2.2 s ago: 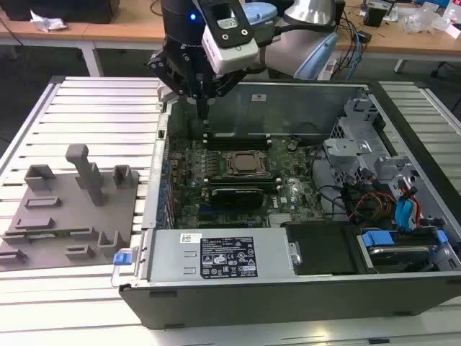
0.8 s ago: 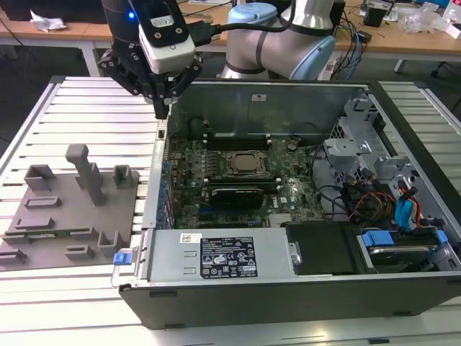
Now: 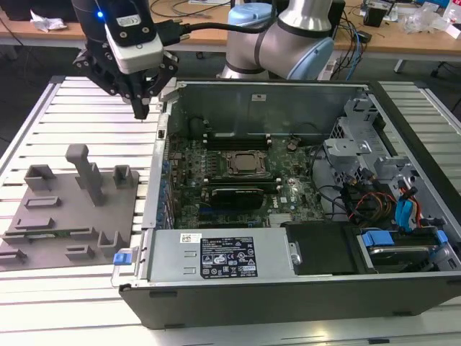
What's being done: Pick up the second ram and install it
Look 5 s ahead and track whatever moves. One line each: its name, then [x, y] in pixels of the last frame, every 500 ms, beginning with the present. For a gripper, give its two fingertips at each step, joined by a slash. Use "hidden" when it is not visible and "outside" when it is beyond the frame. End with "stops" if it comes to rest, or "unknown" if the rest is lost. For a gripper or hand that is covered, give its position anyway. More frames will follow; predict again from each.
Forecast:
gripper: [143, 125]/[143, 125] [132, 126]/[132, 126] [122, 126]/[122, 126] [113, 126]/[113, 126] [105, 126]/[105, 126] [95, 126]/[95, 126] [85, 127]/[85, 127] [76, 127]/[76, 127] [68, 127]/[68, 127] [61, 127]/[61, 127] [52, 128]/[51, 128]

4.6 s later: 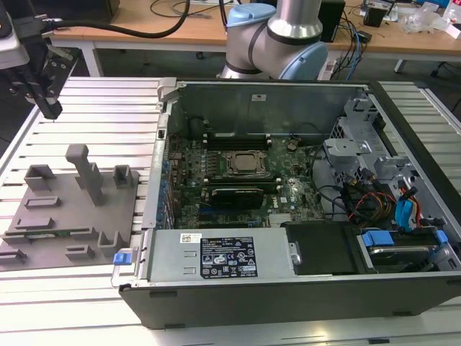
gripper: [59, 127]/[59, 127] [50, 128]/[50, 128] [37, 128]/[37, 128] [25, 128]/[24, 128] [21, 129]/[21, 129] [20, 132]/[20, 132] [17, 136]/[17, 136] [16, 140]/[15, 140] [14, 142]/[14, 142] [13, 145]/[13, 145] [12, 147]/[12, 147]

